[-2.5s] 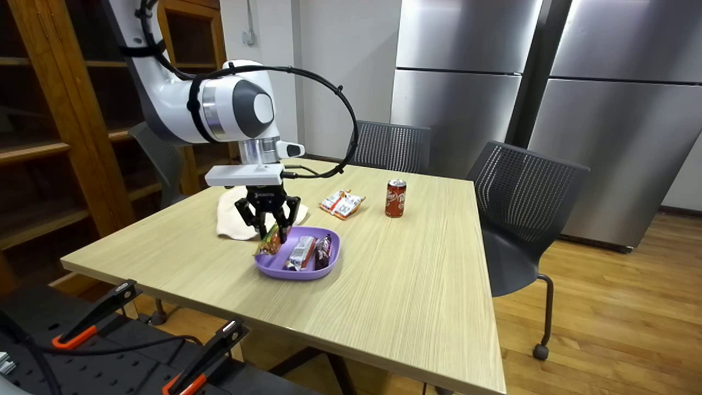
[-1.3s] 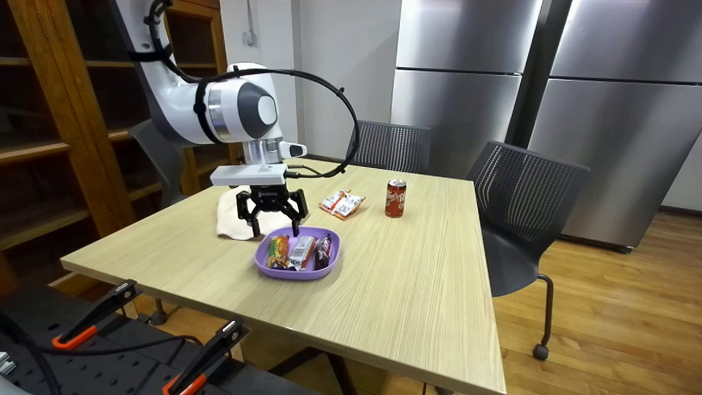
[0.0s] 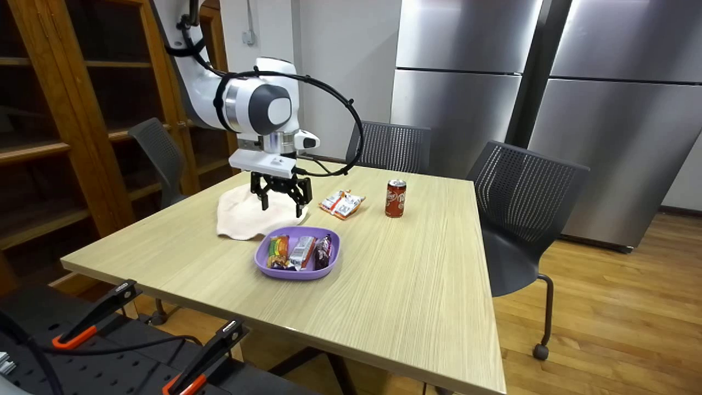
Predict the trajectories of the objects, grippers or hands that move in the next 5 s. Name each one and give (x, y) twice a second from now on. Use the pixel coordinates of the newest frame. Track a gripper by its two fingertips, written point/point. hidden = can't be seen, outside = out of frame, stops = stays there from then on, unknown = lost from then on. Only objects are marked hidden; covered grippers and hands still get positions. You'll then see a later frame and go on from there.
gripper: (298, 216)/(266, 210) (301, 220)/(271, 213) (306, 223)/(277, 215) (306, 224)/(278, 216) (303, 222)/(287, 218) (297, 220)/(296, 220) (296, 217)/(295, 217) (292, 211)/(291, 211) (286, 205)/(285, 205) (279, 198)/(279, 198) (279, 189)/(278, 188)

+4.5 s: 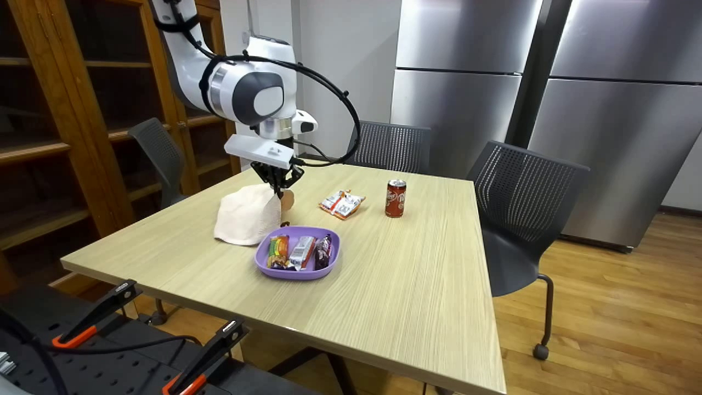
white cloth towel: (251, 214) (254, 214) (259, 216) (265, 222) (273, 229) (284, 236) (293, 243) (301, 250) (305, 261) (309, 264) (310, 264)
gripper: (279, 198)/(278, 197) (279, 188)/(278, 188) (284, 185)/(283, 184) (294, 193)/(293, 193) (307, 201)/(306, 201) (321, 208)/(320, 208) (334, 215)/(333, 215) (351, 227)/(350, 227) (353, 247)/(349, 246) (369, 266)/(341, 254) (380, 268)/(337, 252)

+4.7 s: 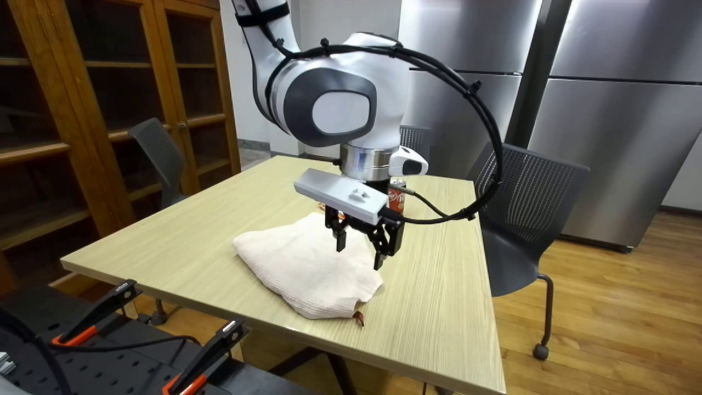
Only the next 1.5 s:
gripper: (376, 267)/(341, 252) (379, 265)/(336, 250) (363, 253)/(318, 238) (330, 238)/(284, 225)

